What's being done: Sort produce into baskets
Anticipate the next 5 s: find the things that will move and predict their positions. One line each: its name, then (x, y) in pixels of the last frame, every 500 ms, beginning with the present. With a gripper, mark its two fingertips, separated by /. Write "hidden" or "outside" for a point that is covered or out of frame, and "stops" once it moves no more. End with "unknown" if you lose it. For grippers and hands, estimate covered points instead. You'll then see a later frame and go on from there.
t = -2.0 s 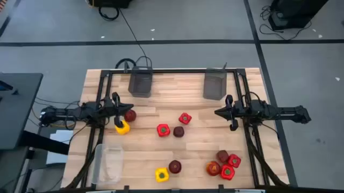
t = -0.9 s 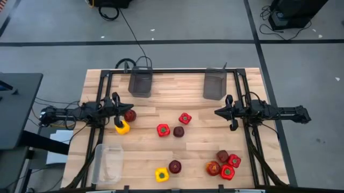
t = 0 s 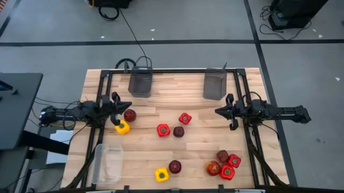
small red bell pepper: (185, 118) (185, 118) (185, 118) (185, 118) (185, 118) (186, 118) (191, 114) (197, 111) (200, 109) (204, 96) (207, 93)
robot's left gripper: (132, 104)/(132, 104) (118, 92)/(118, 92) (139, 96)/(140, 97) (169, 101)/(175, 110) (185, 110)/(191, 122) (183, 111)/(189, 122) (188, 112)/(191, 119) (198, 106)/(197, 114) (200, 104)/(199, 113) (195, 97)/(197, 107) (170, 99)/(173, 109)
robot's right gripper: (215, 111)/(215, 110) (228, 86)/(227, 86) (218, 90)/(218, 89) (208, 95)/(213, 89) (211, 100)/(217, 91) (210, 103)/(216, 93) (206, 111)/(210, 101) (203, 116)/(205, 103) (200, 119)/(201, 109) (201, 106)/(203, 101) (213, 89)/(219, 86)

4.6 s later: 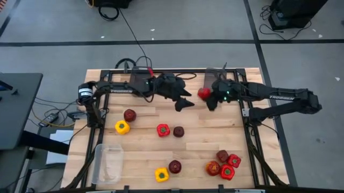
small red bell pepper: (204, 94) (208, 93) (211, 92) (211, 91) (211, 91) (211, 91) hidden hidden hidden hidden (212, 92)
red bell pepper: (163, 130) (163, 130) (163, 130) (163, 130) (163, 130) (166, 127) (172, 120) (177, 113) (179, 110) (180, 109) (198, 86)
robot's left gripper: (191, 96)/(193, 105) (169, 100)/(171, 110) (167, 101)/(168, 112) (157, 119)/(156, 130) (160, 121)/(162, 134) (162, 126)/(163, 138) (170, 113)/(172, 124) (179, 109)/(180, 120) (181, 108)/(181, 120) (180, 106)/(183, 117) (163, 100)/(169, 110)
robot's right gripper: (203, 99)/(207, 95) (213, 89)/(219, 87) (209, 88)/(219, 84) (205, 91)/(213, 85) (199, 98)/(206, 89) (198, 98)/(205, 90) (189, 105)/(192, 100) (187, 112)/(186, 99) (183, 118)/(181, 106) (182, 116)/(180, 107) (195, 90)/(202, 83)

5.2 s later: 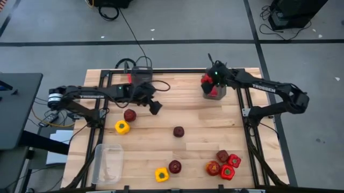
small red bell pepper: (234, 161) (234, 161) (234, 161) (234, 161) (234, 161) (234, 161) (234, 161) (233, 160) (227, 145) (223, 117) (222, 87)
dark red elongated apple: (223, 157) (223, 157) (223, 157) (223, 157) (223, 157) (223, 157) (223, 157) (222, 156) (213, 153) (207, 151) (209, 151)
robot's left gripper: (153, 97)/(162, 105) (137, 102)/(147, 109) (134, 104)/(143, 113) (162, 107)/(165, 120) (172, 117)/(175, 130) (172, 123)/(174, 137) (169, 131)/(169, 146) (168, 131)/(169, 146) (172, 127)/(174, 141) (180, 114)/(183, 127) (176, 112)/(181, 124)
robot's right gripper: (204, 83)/(211, 78) (208, 80)/(218, 75) (203, 81)/(212, 76) (203, 105)/(208, 98) (224, 140)/(228, 130) (236, 162)/(237, 149) (239, 167)/(239, 152) (232, 167)/(234, 153) (230, 156)/(232, 147) (218, 117)/(224, 111) (217, 91)/(225, 86)

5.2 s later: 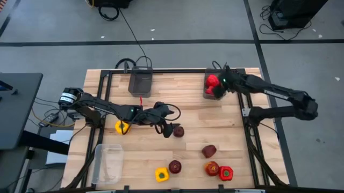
red bell pepper: (226, 173) (226, 173) (226, 173) (226, 173) (226, 173) (226, 173) (226, 173) (226, 173) (225, 172) (223, 171) (219, 149)
robot's left gripper: (174, 113)/(180, 125) (173, 115)/(178, 127) (171, 115)/(176, 127) (172, 117)/(176, 129) (173, 121)/(177, 133) (173, 121)/(177, 133) (174, 121)/(177, 134) (174, 121)/(177, 134) (174, 119)/(178, 132) (174, 119)/(177, 132) (170, 111)/(175, 122)
robot's right gripper: (217, 87)/(225, 83) (213, 89)/(223, 83) (215, 98)/(225, 91) (214, 129)/(221, 120) (218, 153)/(225, 142) (225, 174)/(228, 160) (236, 179)/(238, 163) (234, 184)/(231, 167) (227, 180)/(226, 163) (226, 178)/(227, 163) (220, 157)/(224, 146)

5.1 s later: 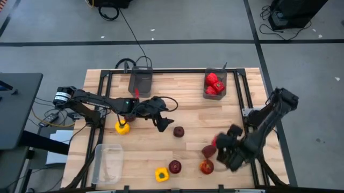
red bell pepper: (218, 142) (214, 92) (220, 75) (221, 75) (221, 75) (220, 74) (220, 74) (220, 74) hidden hidden hidden
dark purple fruit: (178, 132) (178, 132) (178, 132) (178, 132) (178, 132) (178, 132) (179, 129) (179, 126) (170, 110) (158, 91) (148, 76)
robot's left gripper: (169, 110)/(174, 121) (168, 107)/(173, 118) (166, 99)/(173, 108) (170, 102)/(174, 113) (174, 115)/(173, 129) (178, 123)/(177, 137) (179, 124)/(179, 136) (180, 125)/(180, 132) (167, 100)/(171, 107) (153, 84)/(158, 89) (144, 72)/(149, 77)
robot's right gripper: (218, 148)/(223, 137) (216, 98)/(224, 91) (218, 78)/(225, 72) (215, 78)/(223, 69) (212, 70)/(222, 63) (209, 87)/(218, 79) (208, 94)/(217, 85) (208, 91)/(216, 82) (200, 86)/(207, 76) (186, 82)/(191, 73) (182, 76)/(189, 70)

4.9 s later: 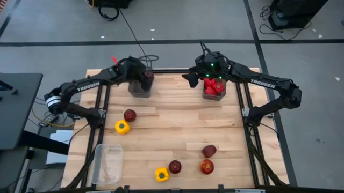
dark purple fruit: (148, 76) hidden hidden hidden (140, 80) stops
dark red elongated apple: (209, 151) (209, 151) (209, 151) (209, 151) (209, 151) (209, 151) (209, 151) (207, 150) (204, 147) (196, 137) (190, 129)
robot's left gripper: (146, 74)/(151, 79) (139, 70)/(146, 75) (138, 68)/(148, 75) (166, 86)/(171, 97) (169, 102)/(175, 115) (175, 118)/(179, 132) (176, 130)/(179, 146) (179, 135)/(182, 150) (181, 135)/(184, 150) (185, 124)/(189, 140) (187, 119)/(190, 134)
robot's right gripper: (182, 76)/(189, 70) (184, 78)/(193, 73) (193, 97)/(200, 90) (212, 136)/(210, 124) (220, 148)/(215, 135) (222, 152)/(218, 139) (219, 159)/(213, 146) (215, 159)/(209, 145) (209, 155)/(206, 146) (191, 139)/(192, 129) (189, 135)/(189, 124)

